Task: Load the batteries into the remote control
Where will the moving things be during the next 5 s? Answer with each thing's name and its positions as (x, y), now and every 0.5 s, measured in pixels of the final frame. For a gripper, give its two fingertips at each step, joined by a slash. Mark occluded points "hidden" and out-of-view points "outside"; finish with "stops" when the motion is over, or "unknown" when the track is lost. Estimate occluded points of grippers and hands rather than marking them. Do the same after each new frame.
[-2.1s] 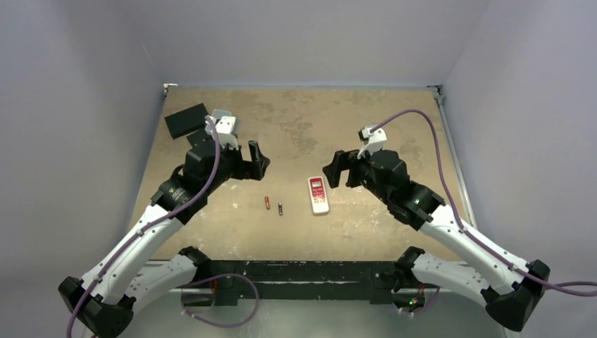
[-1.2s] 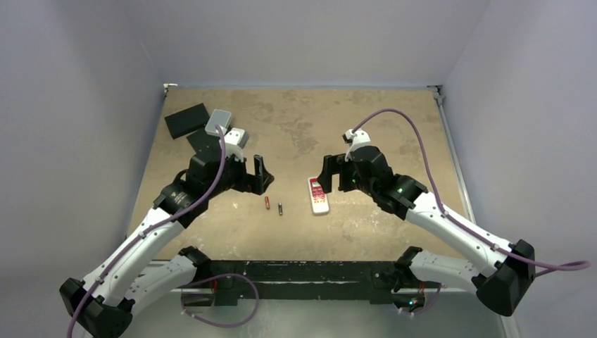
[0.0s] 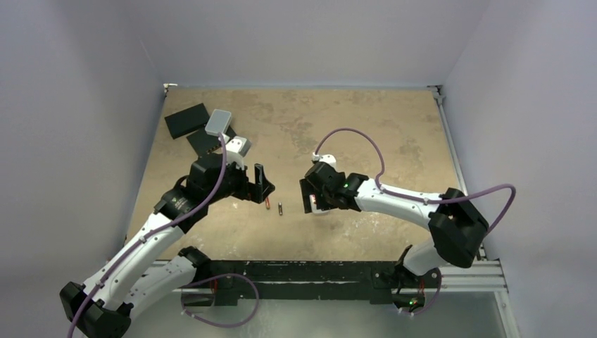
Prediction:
white and red remote control: (318, 195) (318, 195) hidden hidden hidden hidden hidden (316, 189) (311, 184) (301, 183) (286, 190)
robot's left gripper: (249, 178)/(274, 186) (250, 178)/(274, 186) (250, 178)/(274, 187) (250, 178)/(274, 187) (250, 178)/(274, 187) (251, 178)/(275, 187) (251, 179)/(275, 187) (255, 183)/(279, 190) (261, 180)/(279, 180) (265, 184)/(280, 182) (268, 186)/(280, 184)
robot's right gripper: (308, 206)/(333, 201) (308, 206)/(333, 202) (308, 209)/(332, 205) (307, 210)/(330, 207) (308, 210)/(330, 207) (311, 209)/(328, 207) (312, 209)/(328, 207) (314, 202)/(330, 198) (314, 202)/(329, 194) (306, 202)/(318, 188) (295, 210)/(303, 193)

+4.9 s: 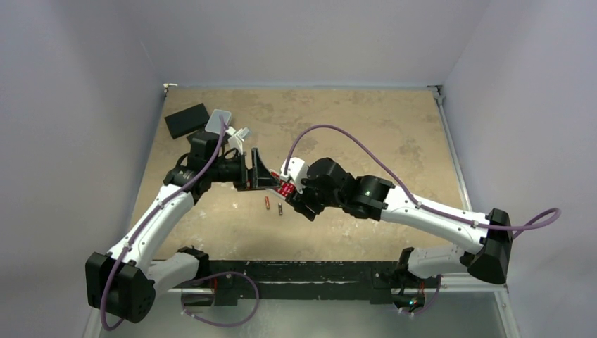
robot's left gripper: (267, 186)/(280, 184) (271, 188)/(278, 186) (273, 189)/(276, 189) (274, 189)/(276, 189) (275, 190)/(277, 188) (277, 189)/(278, 186) (279, 190)/(280, 187) (280, 186)/(281, 183) stops
robot's right gripper: (296, 208)/(304, 191) (292, 212)/(299, 194) (293, 211)/(300, 192) (295, 210)/(302, 191) (297, 214)/(307, 187) (296, 207)/(306, 180) (287, 208)/(296, 180) (287, 211)/(294, 185) (293, 199)/(300, 180) (295, 191)/(298, 184) (297, 190)/(300, 184)

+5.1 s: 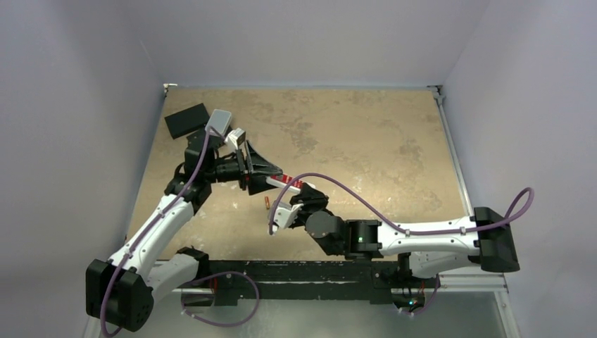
white and red remote control: (290, 184) (297, 186) (300, 180) (303, 179) (301, 187) (295, 195) (292, 200) (292, 199) (292, 197) (292, 187) (291, 179)
white battery cover: hidden hidden hidden hidden (315, 198) (310, 206) (308, 209) (308, 208) (309, 205) (310, 192) (311, 181)
robot's left gripper: (279, 183)/(281, 171) (276, 179)/(282, 167) (265, 168)/(278, 167) (266, 172)/(279, 176) (269, 178)/(279, 184) (277, 185)/(282, 193) (281, 190)/(283, 196) (283, 195)/(283, 196) (284, 190)/(284, 192) (283, 181)/(284, 182) (281, 176)/(282, 176)
robot's right gripper: (299, 189)/(301, 184) (305, 192)/(308, 186) (310, 184)/(314, 179) (310, 189)/(314, 184) (309, 195)/(311, 191) (301, 207)/(301, 204) (300, 206)/(299, 203) (300, 206)/(300, 204) (302, 203)/(303, 194) (313, 197)/(320, 186) (319, 181)/(330, 177)

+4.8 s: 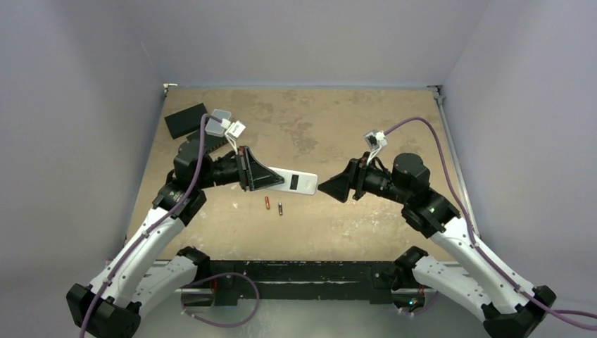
white and red remote control: (292, 181) (290, 178) (289, 177) (290, 175) (290, 175) (290, 176) (291, 176) (292, 177) (288, 174) (286, 173) (281, 176)
white battery cover: (311, 184) (310, 179) (309, 177) (310, 175) (310, 175) (311, 176) (313, 176) (317, 179) stops
robot's right gripper: (319, 185)/(330, 179) (315, 176)/(325, 175) (312, 171)/(319, 171) (307, 174)/(313, 173) (305, 176)/(310, 175) (307, 175)/(311, 175) (311, 176)/(312, 176) (314, 180)/(316, 179) (322, 180)/(323, 179) (322, 180)/(323, 180) (318, 183)/(319, 183)

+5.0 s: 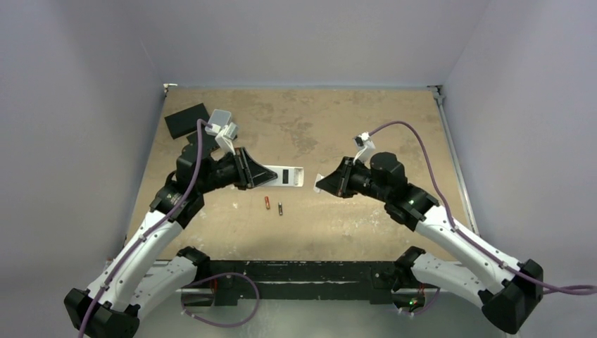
white and red remote control: (281, 176) (278, 180) (277, 181) (277, 181) (276, 181) (276, 182) (278, 186) (278, 198) (282, 218) (287, 229) (284, 229)
white battery cover: (319, 183) (320, 182) (324, 176) (326, 176) stops
robot's left gripper: (273, 174)/(276, 174) (270, 178)/(272, 178) (269, 179)/(271, 179) (268, 179)/(270, 179) (268, 179)/(270, 179) (268, 179)/(270, 179) (269, 181)/(271, 181) (272, 194)/(274, 193) (276, 215)/(279, 214) (282, 225)/(285, 224) (278, 226)/(281, 225)
robot's right gripper: (318, 183)/(319, 183) (318, 181)/(319, 182) (324, 173)/(325, 174) (328, 172)/(329, 172) (327, 172)/(330, 173) (327, 173)/(333, 177) (334, 176)/(343, 180) (338, 177)/(349, 180) (325, 193)/(337, 193) (322, 198)/(334, 196) (321, 199)/(333, 197)

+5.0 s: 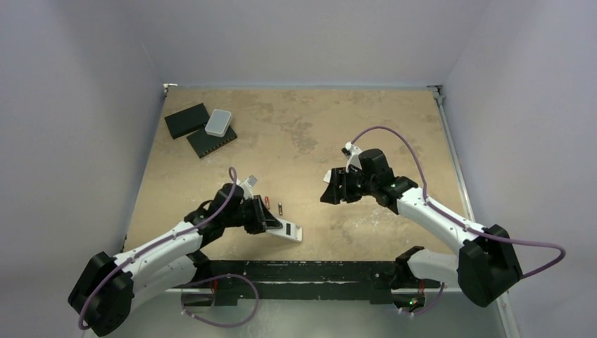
white and red remote control: (284, 229) (283, 229) (283, 229) (283, 230) (283, 230) (283, 230) (283, 230) (282, 231) (291, 237) stops
robot's left gripper: (278, 226)/(281, 225) (275, 225)/(278, 222) (269, 232)/(278, 225) (261, 233)/(277, 225) (260, 219)/(273, 215) (269, 216)/(270, 216) (267, 223)/(268, 223) (271, 224)/(272, 223) (281, 230)/(282, 230) (286, 232)/(286, 232) (275, 226)/(276, 226)
robot's right gripper: (321, 199)/(333, 197) (321, 199)/(333, 197) (322, 200)/(334, 198) (320, 204)/(333, 201) (314, 215)/(322, 212) (311, 228)/(311, 228) (301, 240)/(301, 240) (301, 236)/(301, 236) (301, 231)/(301, 231) (304, 229)/(304, 229) (308, 224)/(309, 224)

